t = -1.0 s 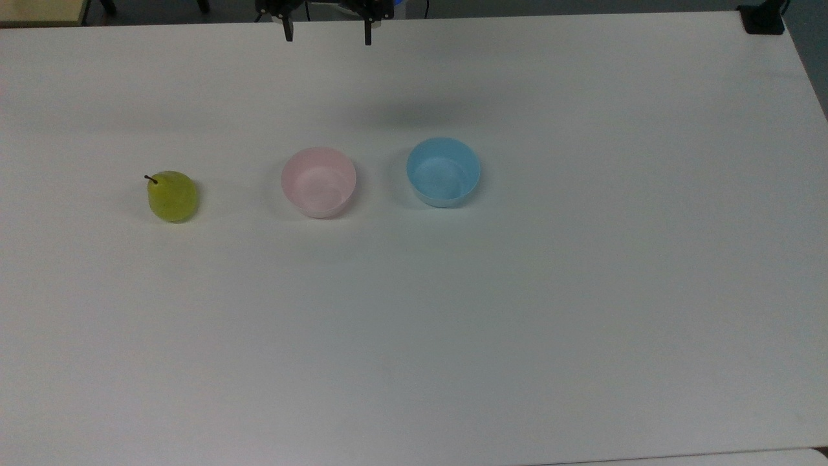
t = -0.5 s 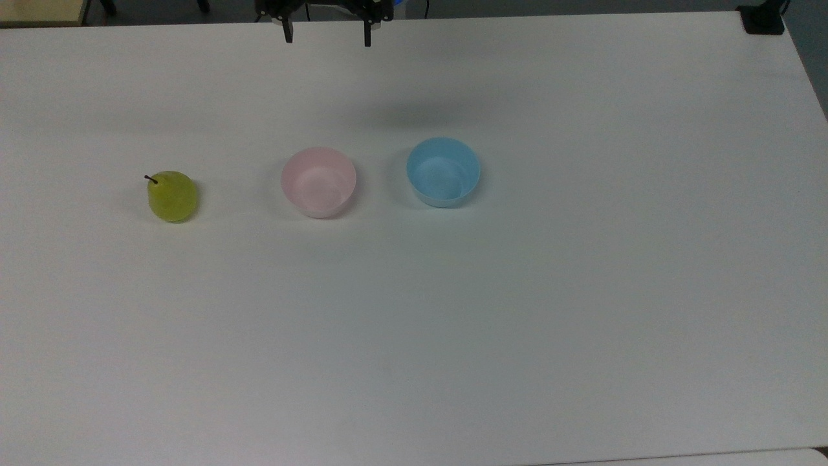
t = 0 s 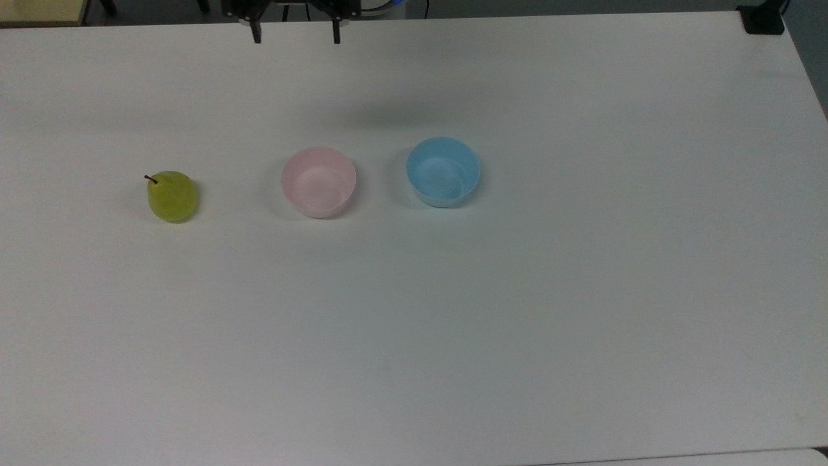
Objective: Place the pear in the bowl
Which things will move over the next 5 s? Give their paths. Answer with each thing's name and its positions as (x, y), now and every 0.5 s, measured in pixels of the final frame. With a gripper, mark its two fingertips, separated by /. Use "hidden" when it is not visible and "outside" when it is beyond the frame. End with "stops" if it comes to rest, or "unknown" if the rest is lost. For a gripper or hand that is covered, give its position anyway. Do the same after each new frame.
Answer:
green pear: (172, 197) (172, 197) (172, 197) (172, 197) (167, 197) (166, 184) (223, 158) (290, 157) (313, 173) (321, 182) (320, 180)
black two-finger gripper: (257, 43)/(338, 43) (169, 68)/(248, 69) (127, 137)/(199, 137) (123, 179)/(189, 178) (137, 195)/(186, 194) (141, 183)/(188, 182) (198, 157)/(246, 157) (265, 154)/(311, 155) (289, 170)/(334, 172) (292, 174)/(343, 176) (274, 153)/(342, 157)

